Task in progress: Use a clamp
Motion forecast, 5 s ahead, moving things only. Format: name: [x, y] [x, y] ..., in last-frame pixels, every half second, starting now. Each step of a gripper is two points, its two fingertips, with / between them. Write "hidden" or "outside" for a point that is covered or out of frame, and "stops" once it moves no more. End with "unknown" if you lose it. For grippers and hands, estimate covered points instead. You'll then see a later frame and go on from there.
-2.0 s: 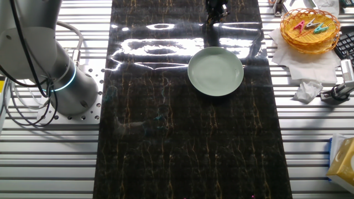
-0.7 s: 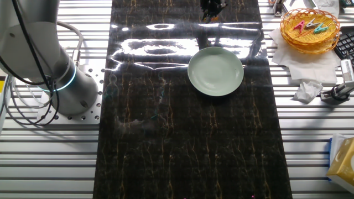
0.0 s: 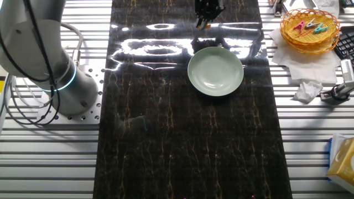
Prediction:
orange clothespin: [205, 27] [197, 32] [192, 37] [190, 42] [189, 45] stops
gripper: [199, 29]/[201, 31] [192, 33]/[195, 34] [186, 40]/[188, 40] [185, 41]/[188, 42] [185, 46]/[188, 47] stops

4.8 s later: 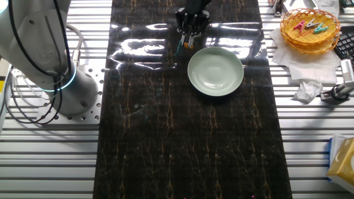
orange clothespin: [188, 45] [187, 47] [186, 48] [185, 51] [185, 55] [184, 62] [184, 69] [184, 74] [183, 78] [184, 81] [189, 84]
gripper: [185, 46]/[188, 46] [185, 47]/[188, 47] [183, 48]/[186, 48] [182, 50]/[186, 50] [181, 57]/[184, 58] [180, 64]/[183, 64] [180, 71]/[183, 71] [182, 76]/[185, 75] [182, 79]/[185, 78] [182, 82]/[186, 81] [191, 85]/[194, 85]

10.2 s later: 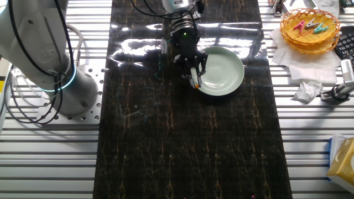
pale green plate: [216, 71] [217, 71] [218, 71] [218, 71] [219, 72] [220, 73] [221, 75] [222, 77] stops
gripper: [196, 87]/[199, 87] [196, 87]/[199, 86] [196, 87]/[200, 86] [197, 87]/[200, 86] [197, 87]/[200, 86] [196, 87]/[201, 86] [193, 87]/[204, 85] [192, 86]/[203, 83] [190, 83]/[202, 80] [187, 79]/[199, 76] [184, 71]/[194, 70]

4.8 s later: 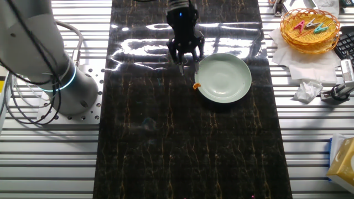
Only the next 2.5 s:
gripper: [184, 74]/[196, 72] [187, 68]/[188, 68] [185, 62]/[185, 62] [187, 58]/[187, 58] [190, 55]/[190, 55] [192, 53]/[192, 53]

